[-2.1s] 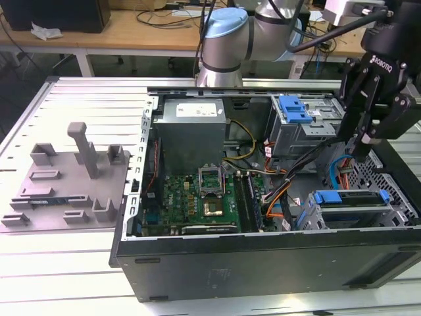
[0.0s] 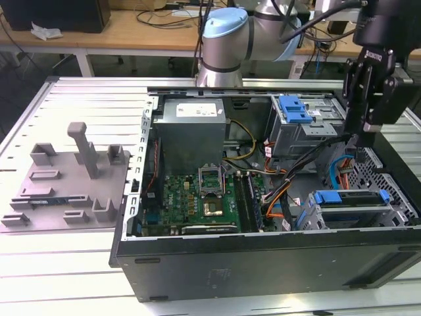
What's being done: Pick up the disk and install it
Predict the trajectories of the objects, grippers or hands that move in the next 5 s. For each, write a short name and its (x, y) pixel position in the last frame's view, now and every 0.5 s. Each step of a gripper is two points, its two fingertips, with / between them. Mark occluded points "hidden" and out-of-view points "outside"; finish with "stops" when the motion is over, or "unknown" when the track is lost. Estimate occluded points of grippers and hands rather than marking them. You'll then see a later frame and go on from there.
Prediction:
gripper: (352, 132)/(363, 144) (348, 122)/(359, 133) (356, 124)/(368, 134) (355, 129)/(365, 139) (357, 133)/(367, 143) (356, 136)/(367, 145) (355, 135)/(366, 142) (357, 137)/(367, 142) (357, 138)/(366, 141) (355, 140)/(361, 142) (353, 143)/(359, 145)

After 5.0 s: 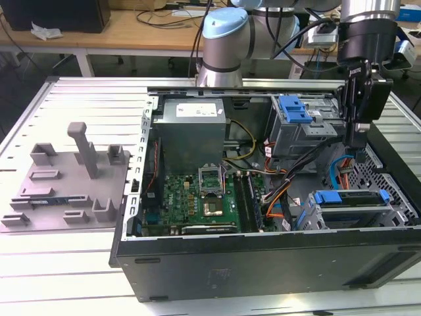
gripper: (353, 143)/(359, 145) (353, 144)/(359, 146) (353, 146)/(359, 148) (354, 148)/(360, 150) (353, 149)/(359, 151) (353, 149)/(359, 151) (354, 149)/(356, 150) (354, 149)/(356, 150) (356, 151)/(357, 152) (358, 153)/(359, 154) (360, 150)/(362, 151)

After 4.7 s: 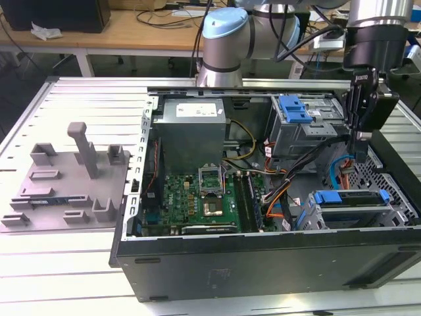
gripper: (358, 152)/(360, 153) (362, 150)/(363, 151) (365, 156)/(367, 157) (367, 164)/(369, 165) (366, 166)/(368, 168) stops

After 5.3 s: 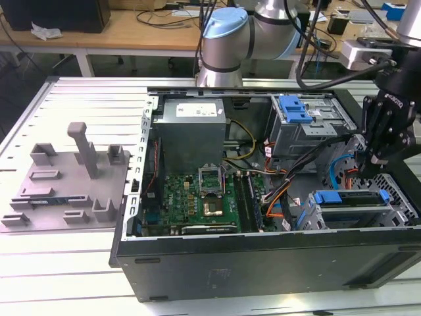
gripper: (368, 168)/(369, 171) (368, 169)/(369, 172) (368, 169)/(369, 172) (370, 173)/(372, 176) (369, 172)/(371, 176) (370, 173)/(372, 176) (372, 177)/(374, 181) stops

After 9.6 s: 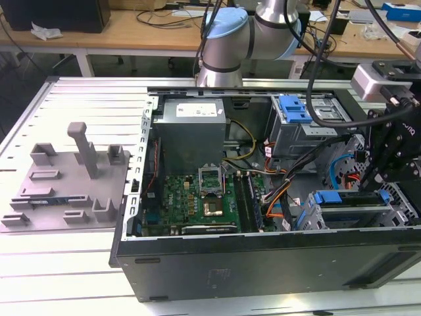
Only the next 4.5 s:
gripper: (370, 181)/(372, 185) (369, 182)/(371, 185) (369, 183)/(371, 186) (369, 183)/(371, 186) (368, 184)/(370, 187) (368, 184)/(370, 188) (367, 186)/(369, 189) (368, 183)/(371, 188) (372, 166)/(384, 186) (372, 166)/(384, 186)

